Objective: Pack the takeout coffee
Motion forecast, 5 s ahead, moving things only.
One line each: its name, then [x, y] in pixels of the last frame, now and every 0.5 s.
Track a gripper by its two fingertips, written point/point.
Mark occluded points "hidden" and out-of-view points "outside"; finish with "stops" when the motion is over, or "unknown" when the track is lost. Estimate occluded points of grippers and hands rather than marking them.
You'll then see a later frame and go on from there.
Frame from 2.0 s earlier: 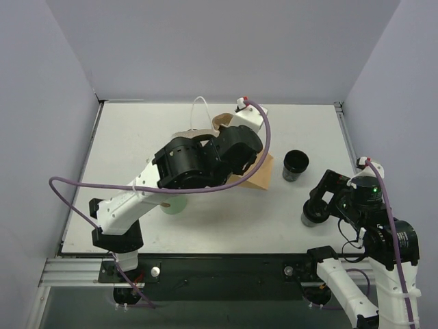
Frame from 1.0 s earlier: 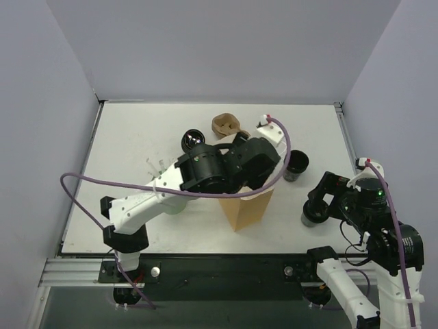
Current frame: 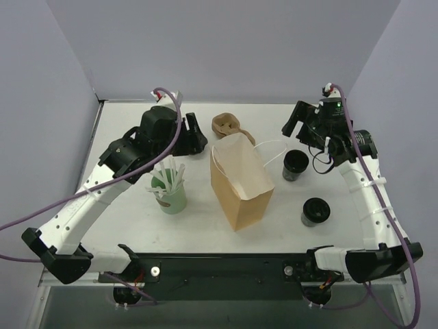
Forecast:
brown paper bag: [242, 182] [241, 182] [239, 182] [229, 186] [213, 194] [213, 195] [214, 193] stops
robot's left gripper: [188, 142]/[207, 140] [219, 182]/[239, 179] [219, 192]/[235, 190] [203, 186]/[203, 186] [192, 197]/[193, 197] [192, 197]/[192, 197] [193, 194]/[193, 194] stops
robot's right gripper: [284, 130]/[305, 138] [272, 130]/[290, 138] [264, 128]/[280, 134] [239, 118]/[255, 121] [227, 129]/[240, 128] [227, 128]/[237, 126] [225, 131]/[235, 129] [227, 131]/[235, 129] [228, 131]/[236, 129] [228, 132]/[237, 129] [231, 131]/[237, 130]

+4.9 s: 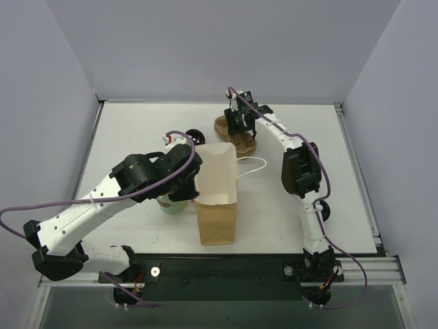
brown paper bag: [216, 193] [217, 193] [217, 193] [215, 193] [216, 193] [221, 188] [227, 182] [229, 180] stops
cardboard cup carrier: [235, 135] [240, 131] [243, 127] [243, 126] [244, 124] [241, 122] [239, 120] [231, 132] [224, 150] [226, 157] [228, 162]
cardboard cup carrier: [235, 136] [240, 133] [243, 129] [243, 130] [242, 133] hidden hidden hidden hidden hidden [242, 131]
robot's left gripper: [195, 194]/[195, 194] [197, 195]/[197, 195] [196, 196]/[196, 196] [195, 195]/[195, 195] [196, 195]/[196, 195] [204, 181]/[205, 180] [198, 179]/[213, 174] [167, 182]/[186, 178] [156, 180]/[177, 179] [151, 178]/[173, 178] [152, 177]/[174, 177]
robot's right gripper: [231, 132]/[237, 130] [239, 129]/[245, 127] [237, 123]/[243, 122] [238, 123]/[244, 121] [240, 116]/[246, 115] [264, 83]/[271, 83] [247, 90]/[254, 91] [221, 131]/[230, 131] [219, 144]/[228, 144] [222, 152]/[230, 153] [228, 156]/[236, 156]

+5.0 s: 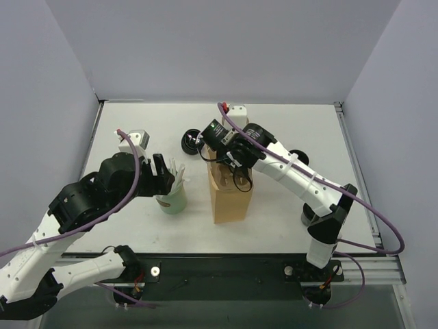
cardboard cup carrier: [228, 162] [225, 167] [224, 174] [224, 178] [224, 184] [223, 186] [223, 186] [227, 187] [232, 188] [233, 187] [235, 179]
robot's left gripper: [152, 177]/[174, 177] [151, 176]/[173, 176] [148, 177]/[171, 177] [145, 178]/[168, 177] [142, 173]/[165, 172] [144, 164]/[168, 166] [163, 134]/[187, 135] [172, 102]/[195, 103] [186, 150]/[205, 157] [183, 152]/[202, 159] [185, 159]/[203, 166]
robot's right gripper: [228, 156]/[236, 156] [222, 156]/[229, 156] [222, 172]/[229, 171] [218, 177]/[233, 176] [214, 163]/[232, 162] [226, 146]/[243, 150] [242, 170]/[258, 174] [249, 170]/[249, 170] [251, 173]/[251, 173] [252, 161]/[252, 161] [253, 158]/[253, 158]

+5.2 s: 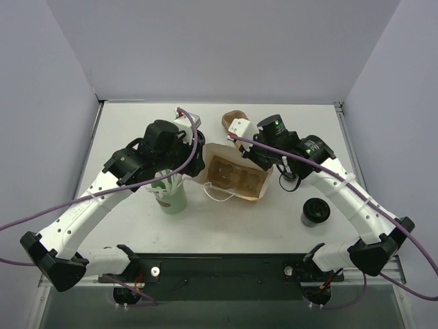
brown paper bag: [233, 172] [234, 172] [231, 177] [229, 180] [227, 185] [227, 187] [228, 186] stops
black lidded coffee cup: [315, 212] [315, 212] [315, 212] [315, 212] [315, 212] [315, 212] [315, 212] [315, 212] [315, 212] [314, 212] [307, 199]
robot's left gripper: [189, 159]/[204, 165] [197, 168]/[197, 168] [196, 172]/[196, 172] [193, 175]/[193, 175] [193, 177]/[193, 177] [193, 179]/[193, 179] [193, 181]/[193, 181] stops
robot's right gripper: [253, 158]/[253, 158] [254, 159]/[254, 159] [243, 163]/[258, 150] [263, 143]/[281, 141] [304, 178]/[323, 187] [307, 201]/[329, 216] [304, 204]/[326, 217] [308, 200]/[331, 211] [306, 200]/[328, 210] [307, 202]/[326, 211] [307, 202]/[325, 211]

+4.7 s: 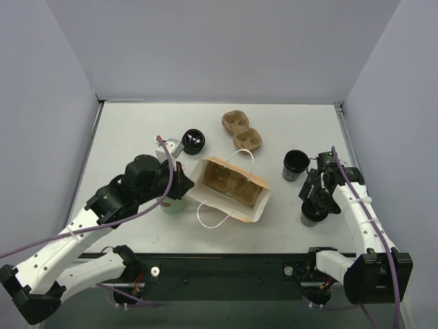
brown paper bag: [229, 189] [231, 188] [233, 187] [234, 186] [235, 186] [234, 187] [235, 187] stops
black lidded coffee cup: [313, 212] [301, 186] [289, 161] [266, 150] [236, 151] hidden hidden hidden hidden hidden hidden
robot's left gripper: [193, 183]/[193, 183] [194, 183]/[194, 183] [196, 185]/[196, 185] [197, 183]/[197, 183] [197, 184]/[197, 184] [199, 181]/[199, 181] [202, 182]/[202, 182] [204, 186]/[204, 186] [206, 187]/[206, 187] [202, 186]/[202, 186] [201, 186]/[201, 186]
robot's right gripper: [306, 202]/[326, 211] [306, 200]/[323, 208] [294, 154]/[315, 158] [256, 156]/[276, 145] [224, 157]/[242, 141] [231, 180]/[245, 161] [227, 196]/[235, 176] [242, 198]/[249, 179] [242, 194]/[249, 177] [242, 192]/[246, 173] [247, 195]/[249, 176]

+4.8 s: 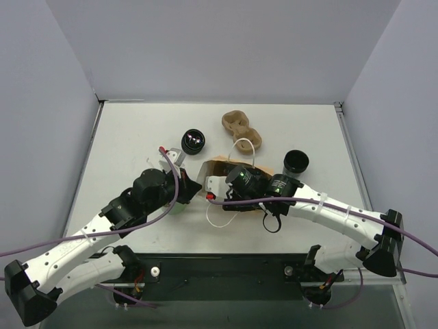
brown paper bag: [236, 184] [237, 184] [240, 183] [241, 183] [242, 182] [244, 178] [245, 178] [244, 177] [243, 174] [245, 175] [246, 176]
robot's left gripper: [201, 185]/[201, 185] [204, 188]/[204, 188] [205, 190]/[205, 190] [205, 191]/[205, 191] [207, 187]/[207, 187] [207, 186]/[207, 186] [210, 191]/[210, 191] stops
robot's right gripper: [243, 196]/[245, 177] [247, 193]/[249, 175] [245, 193]/[247, 175] [246, 190]/[249, 172] [253, 189]/[256, 172] [256, 184]/[258, 167] [253, 185]/[254, 168] [249, 181]/[250, 165] [249, 179]/[251, 163] [245, 174]/[247, 159] [245, 175]/[248, 156]

